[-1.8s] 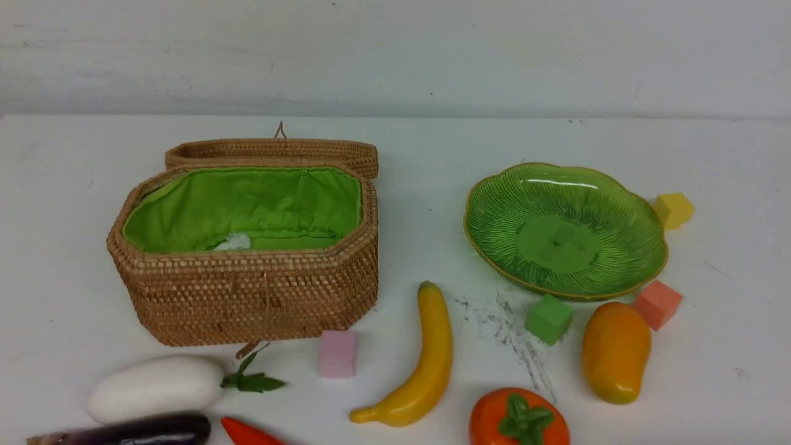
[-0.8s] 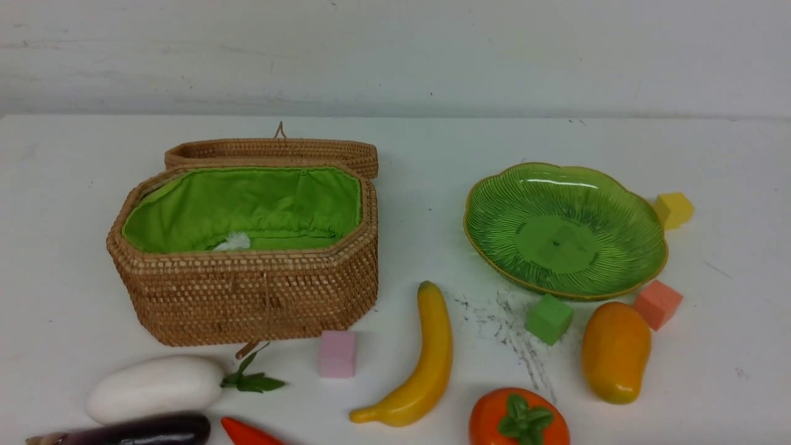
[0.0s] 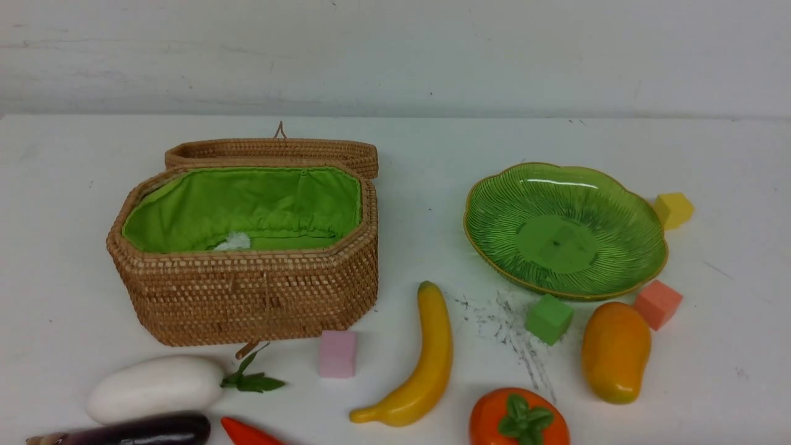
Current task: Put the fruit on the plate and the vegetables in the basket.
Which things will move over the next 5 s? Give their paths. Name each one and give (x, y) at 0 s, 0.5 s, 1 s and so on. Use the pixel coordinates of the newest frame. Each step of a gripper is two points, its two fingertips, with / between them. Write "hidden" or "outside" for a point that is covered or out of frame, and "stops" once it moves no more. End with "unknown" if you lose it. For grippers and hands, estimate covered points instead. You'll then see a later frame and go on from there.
robot's left gripper: outside outside outside/(12, 422) outside outside (86, 279)/(118, 278) (156, 426)/outside (156, 423)/outside (164, 436)/outside (183, 408)/outside (256, 410)/outside

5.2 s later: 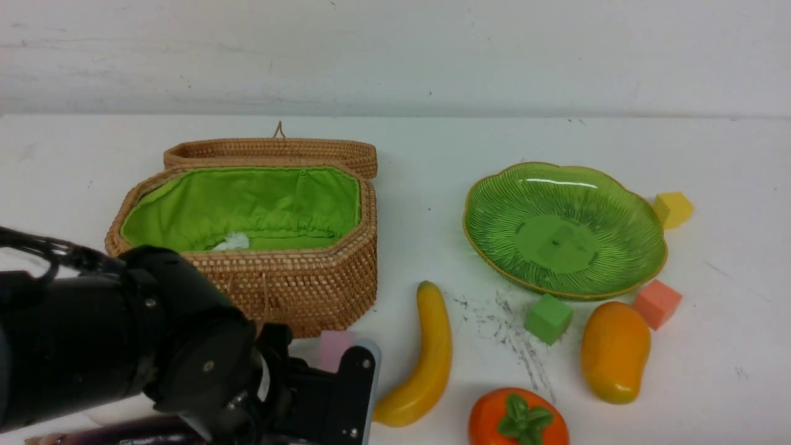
orange carrot with green leaves: hidden (253, 435) hidden hidden (317, 371) (299, 294) (287, 234) (300, 240) stops
robot's left gripper: (287, 416)/outside outside outside outside (216, 164)/(235, 207) (263, 178)/(275, 212) (252, 157)/(284, 210) (122, 247)/(146, 304) (95, 431)/outside (119, 420)/outside outside

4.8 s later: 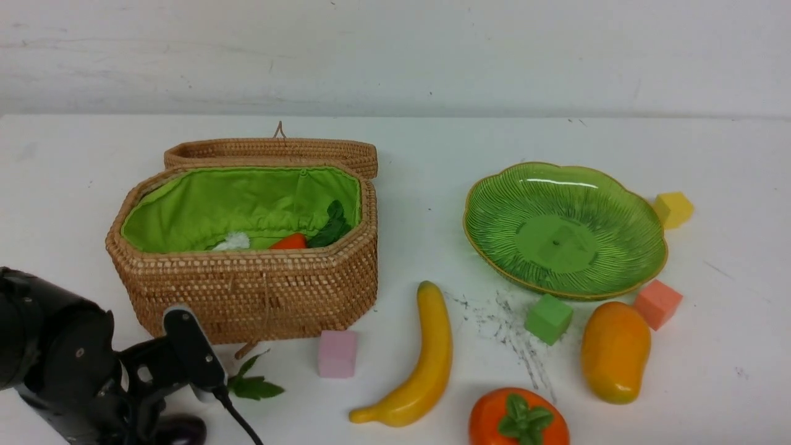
purple eggplant: (122, 435) (141, 441) (145, 439) (129, 340) (213, 120) (284, 214) (276, 204) hidden hidden hidden hidden
robot's left gripper: (130, 434)/outside outside outside (164, 330)/(175, 371) (247, 108)/(260, 150) (317, 202)/(323, 239) (301, 185)/(313, 225) (220, 131)/(246, 197) (114, 277)/(135, 339) (123, 316)/(142, 377) (150, 366)/(163, 422)

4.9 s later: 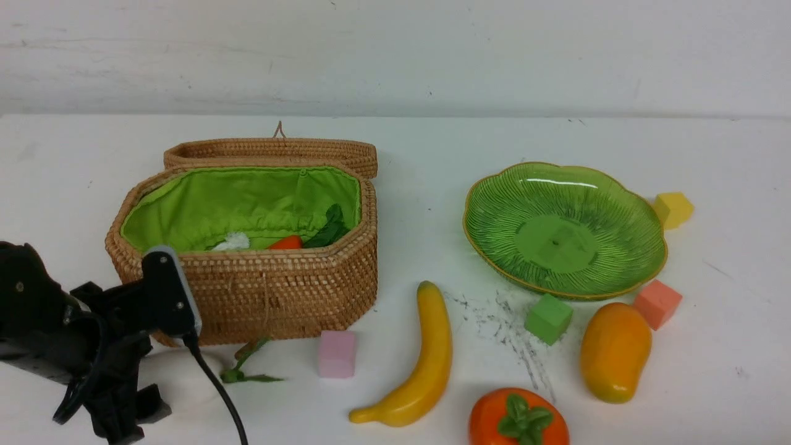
white radish with green leaves: (168, 383) (166, 378) (164, 373) (168, 322) (206, 219) (252, 182) (253, 208) (255, 233) (256, 245) stops
robot's left gripper: (147, 357)/(161, 414) (157, 374)/(172, 425) (146, 367)/(162, 420) (133, 346)/(150, 419) (176, 161)/(198, 223) (244, 165)/(261, 216) (236, 175)/(264, 231) (206, 185)/(231, 232) (67, 251)/(67, 251) outside outside

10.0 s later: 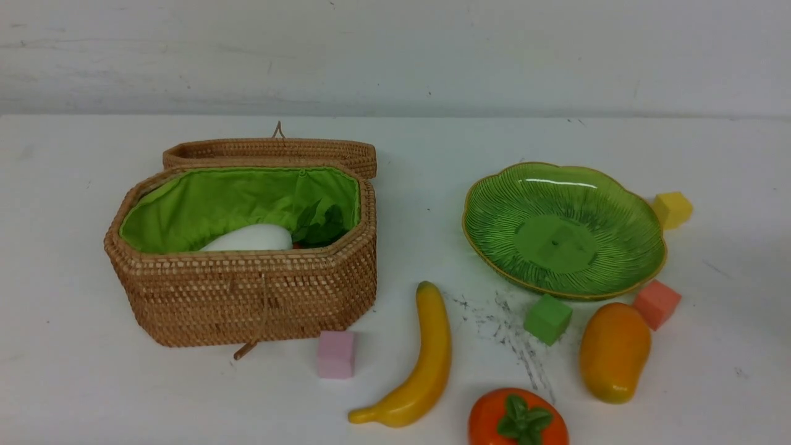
dark purple mangosteen: hidden hidden hidden hidden (595, 210) (573, 218) (551, 222) (608, 235) stops
robot's right gripper: outside outside outside (702, 196)/(746, 229) (563, 186)/(606, 199) (557, 192)/(608, 207) (572, 177)/(626, 189) (650, 312)/(715, 338) (589, 308)/(645, 340) (593, 327)/(653, 355) (590, 331)/(648, 356)

